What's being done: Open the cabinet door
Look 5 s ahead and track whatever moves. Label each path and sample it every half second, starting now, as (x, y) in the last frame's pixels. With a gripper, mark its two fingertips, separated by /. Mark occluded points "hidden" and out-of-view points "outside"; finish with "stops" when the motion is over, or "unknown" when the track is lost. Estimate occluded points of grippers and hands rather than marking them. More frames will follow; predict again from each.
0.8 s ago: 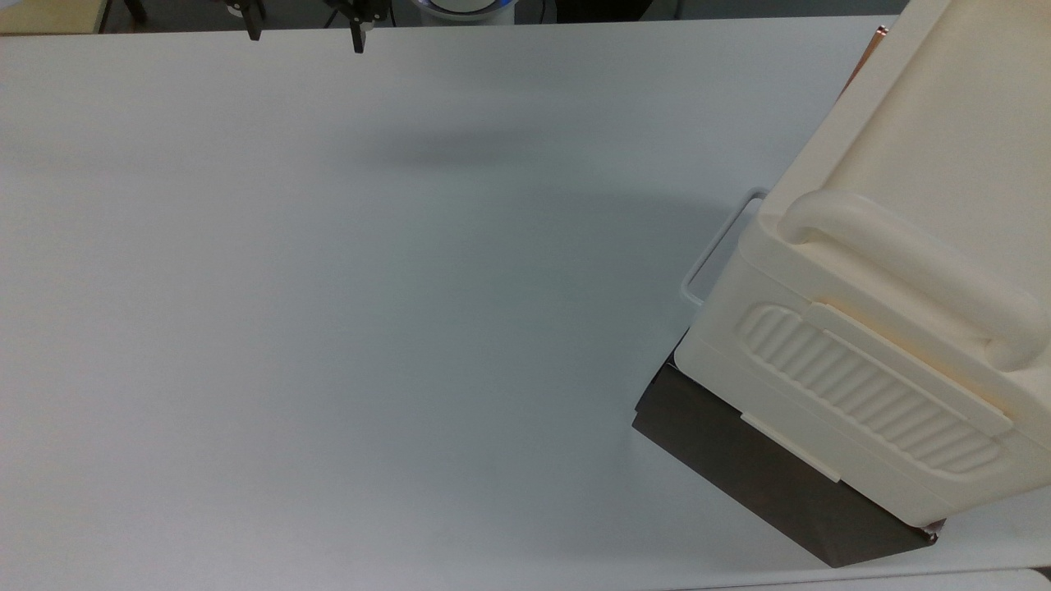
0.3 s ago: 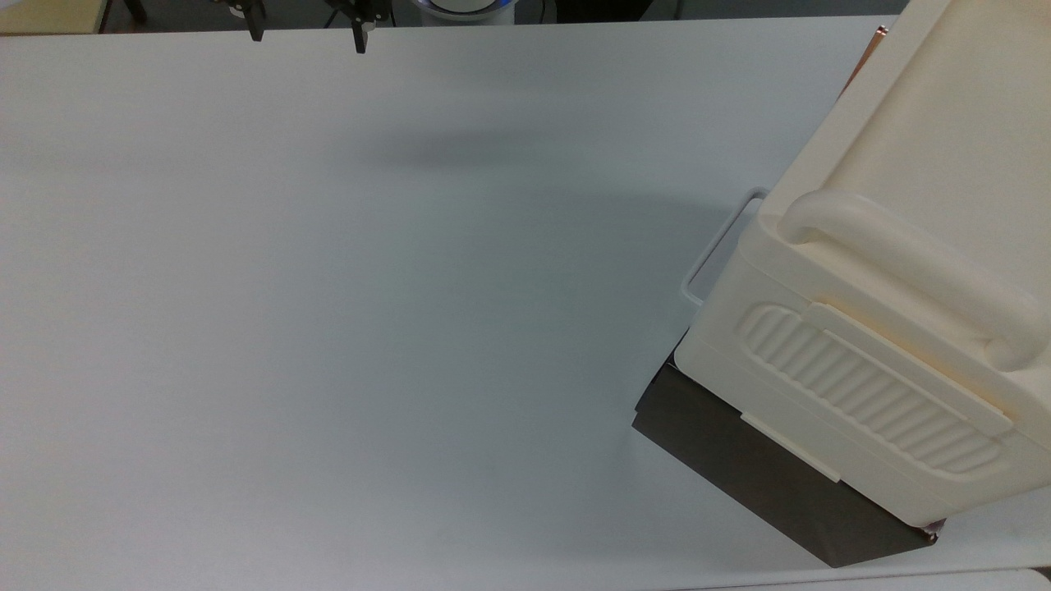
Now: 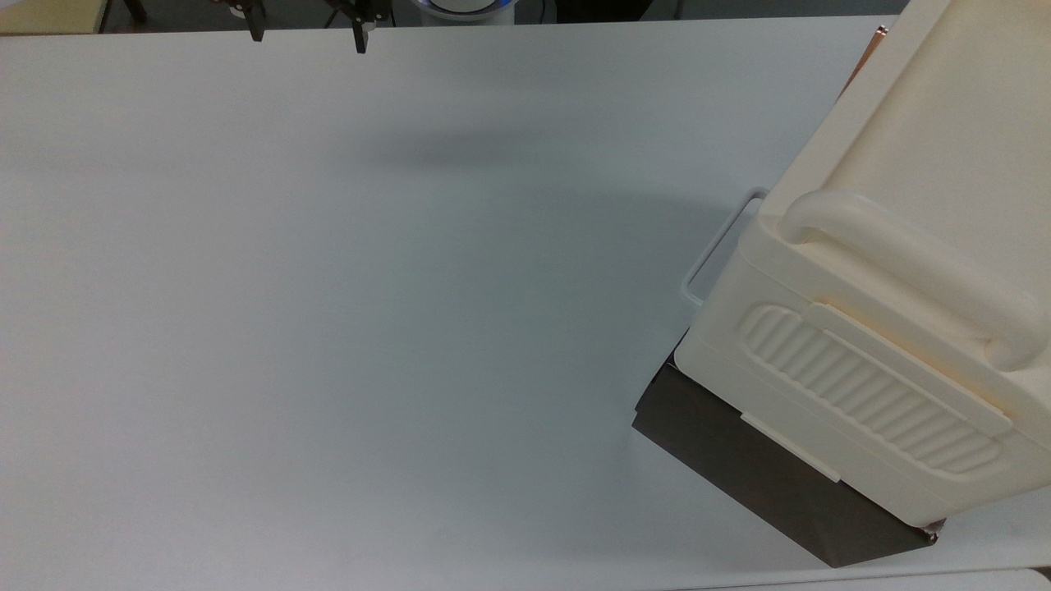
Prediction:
black robot gripper: (258, 41)/(361, 53) (402, 70)/(504, 62) (619, 52)/(712, 19) (775, 66)/(841, 19) (836, 73)/(888, 23) (853, 70)/(902, 21) (837, 58)/(900, 13) (741, 38)/(817, 3) (722, 29)/(797, 0) (794, 23)/(855, 0) (852, 5)/(903, 0)

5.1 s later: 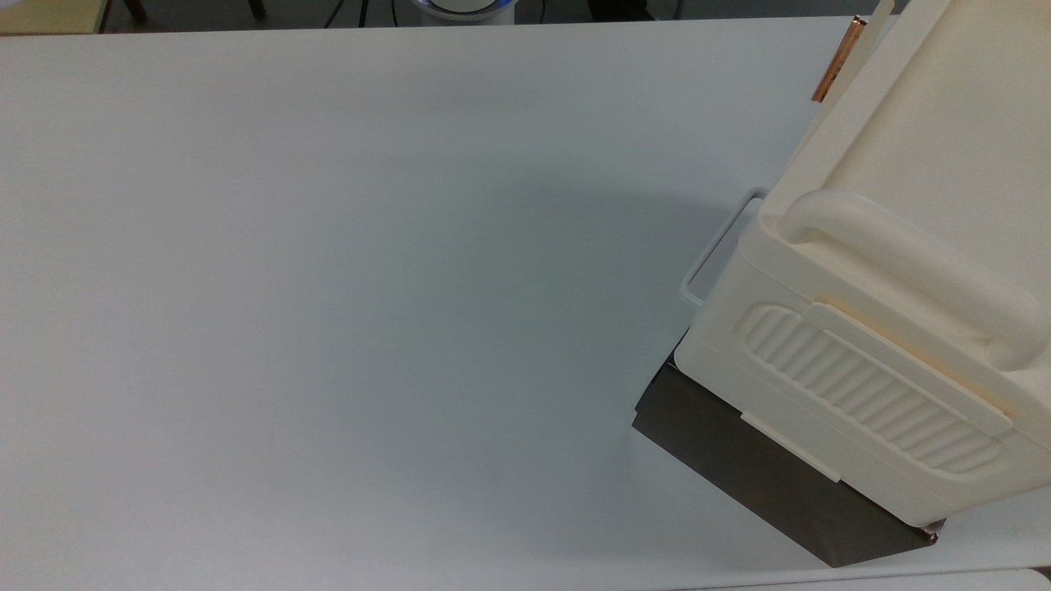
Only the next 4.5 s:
cream cabinet door with copper handle: (788, 153) (787, 151) (785, 149) (780, 147) (763, 142) (696, 145) (605, 187) (596, 197) (580, 225) (578, 228)
black robot gripper: (862, 0)/(911, 0) (891, 0)/(939, 0) (898, 0)/(947, 0) (890, 5)/(944, 0) (832, 1)/(899, 0) (705, 29)/(785, 0) (558, 68)/(650, 13) (491, 95)/(591, 64) (462, 124)/(563, 95) (381, 97)/(486, 95)

